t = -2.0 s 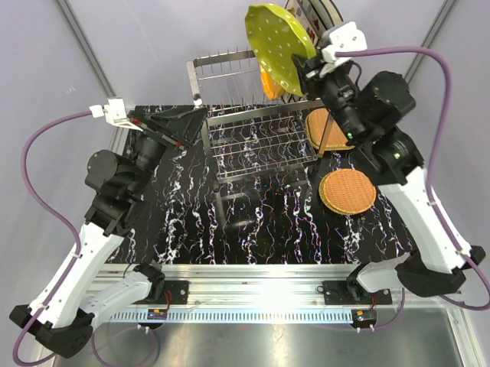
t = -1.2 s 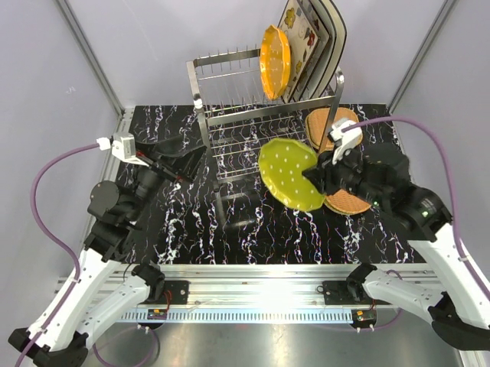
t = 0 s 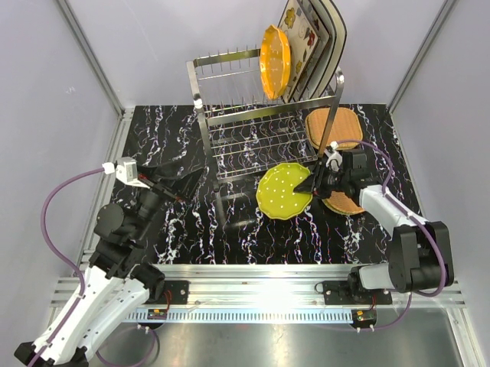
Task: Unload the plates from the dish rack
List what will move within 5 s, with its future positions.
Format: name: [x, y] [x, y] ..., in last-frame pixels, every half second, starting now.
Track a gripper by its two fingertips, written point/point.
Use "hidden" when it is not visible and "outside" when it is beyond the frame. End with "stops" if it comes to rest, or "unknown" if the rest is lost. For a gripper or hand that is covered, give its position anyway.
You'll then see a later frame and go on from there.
robot's right gripper: [295, 190]/[298, 192] [296, 194]/[299, 196] [296, 196]/[300, 198] [295, 195]/[300, 198] [292, 195]/[305, 201] [292, 195]/[308, 203] [291, 197]/[308, 204] [287, 200]/[305, 204] [285, 202]/[304, 205] [288, 196]/[308, 198] [293, 189]/[314, 189]

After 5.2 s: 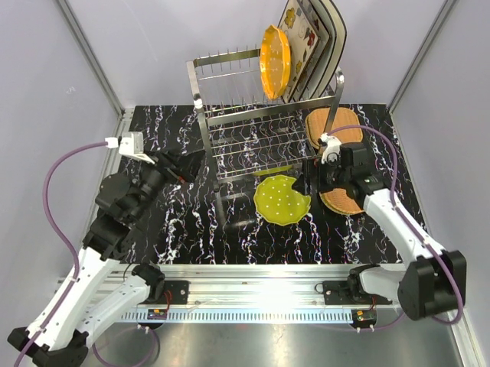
orange polka-dot plate: [275, 63] [275, 63] [275, 63] [275, 63] [275, 63] [276, 62] [276, 60] [272, 55] [272, 50] [276, 40] [270, 33]
robot's left gripper: [182, 149]/[205, 150] [207, 107]/[235, 109] [247, 59]/[276, 58] [271, 61]/[289, 56] [279, 61]/[291, 58] [289, 55]/[289, 55] [287, 51]/[287, 51] [280, 41]/[280, 41] [278, 36]/[278, 36] [277, 27]/[277, 27] [269, 19]/[269, 19]
robot's right gripper: [293, 186]/[313, 182] [302, 181]/[320, 172] [308, 178]/[328, 171] [309, 177]/[329, 171] [309, 177]/[328, 171] [309, 177]/[329, 171] [309, 177]/[328, 171] [309, 175]/[326, 165] [310, 161]/[327, 146] [300, 143]/[316, 123] [286, 124]/[305, 98]

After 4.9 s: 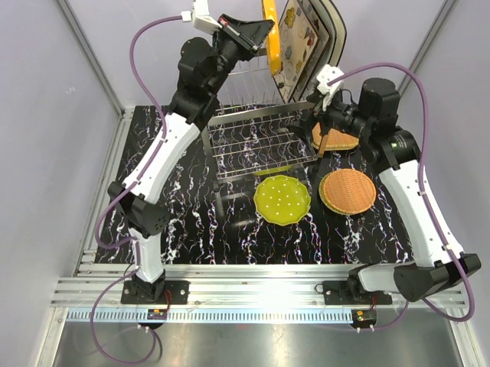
orange polka-dot plate: [270, 33] [265, 34] [261, 36] [256, 37] [243, 29] [252, 22] [266, 22] [275, 41] [276, 69] [273, 136] [267, 174]
robot's left gripper: [270, 20]/[270, 20] [261, 19]/[261, 19] [256, 23]/[256, 23] [252, 27]/[252, 27] [240, 21]/[240, 21] [214, 16]/[214, 13] [207, 40]/[207, 27] [183, 63]/[197, 56] [173, 91]/[195, 89] [161, 112]/[186, 114] [158, 129]/[183, 132]
robot's right gripper: [287, 125]/[306, 99] [265, 104]/[288, 77] [250, 79]/[277, 56] [253, 62]/[266, 52] [257, 43]/[264, 38] [267, 29]/[275, 25] [271, 25]/[279, 22] [281, 47]/[287, 46] [286, 73]/[291, 71] [285, 139]/[286, 136] [277, 175]/[278, 174]

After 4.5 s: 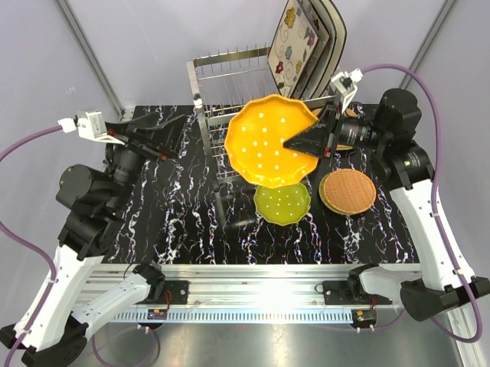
orange polka-dot plate: [273, 141] [266, 176] [267, 194] [277, 194] [281, 194] [282, 195] stops
robot's left gripper: [160, 113]/[186, 115] [158, 129]/[183, 133] [152, 138]/[176, 140] [154, 141]/[178, 142] [157, 141]/[180, 143] [159, 142]/[182, 143] [163, 145]/[186, 145] [166, 149]/[188, 149] [170, 152]/[190, 151] [169, 153]/[192, 153] [164, 158]/[189, 157]
robot's right gripper: [285, 142]/[286, 139] [276, 177]/[278, 175] [273, 195]/[275, 194] [285, 194]/[288, 195] [288, 196]/[291, 197] [287, 196]/[291, 198] [283, 192]/[299, 199] [290, 196]/[309, 199] [289, 200]/[309, 197] [304, 199]/[321, 183] [305, 143]/[326, 119]

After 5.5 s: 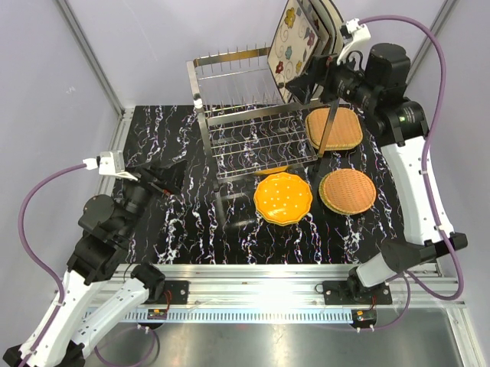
square cream floral plate: [292, 48] [292, 48] [292, 48] [292, 48] [289, 46] [287, 44] [285, 42] [285, 39] [288, 33] [290, 29] [294, 19]
robot's right gripper: [287, 84]/[312, 77] [282, 68]/[312, 65] [277, 61]/[310, 60] [282, 54]/[309, 56] [296, 56]/[304, 57] [294, 55]/[299, 55] [295, 47]/[300, 47] [295, 41]/[300, 41] [296, 32]/[302, 32] [300, 23]/[305, 23] [304, 14]/[309, 14]

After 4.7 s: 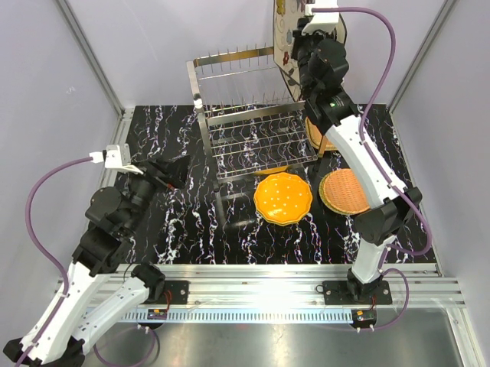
square cream floral plate: [291, 28] [296, 11] [293, 26] [290, 38] [286, 41] [272, 66] [252, 92] [236, 109] [221, 120] [206, 117] [191, 115]
robot's left gripper: [165, 156]/[190, 155] [166, 149]/[191, 149] [184, 130]/[207, 132] [192, 109]/[210, 108] [194, 98]/[206, 93] [188, 97]/[193, 92] [204, 113]/[205, 108] [215, 129]/[214, 125] [210, 142]/[210, 142] [200, 152]/[199, 151] [185, 145]/[185, 144]
robot's right gripper: [300, 23]/[306, 23] [311, 1]/[316, 1] [305, 15]/[311, 16] [307, 28]/[312, 29] [309, 26]/[314, 28] [294, 51]/[298, 53] [273, 80]/[276, 82] [248, 97]/[251, 99] [244, 107]/[247, 108] [244, 102]/[259, 97] [258, 133]/[275, 110]

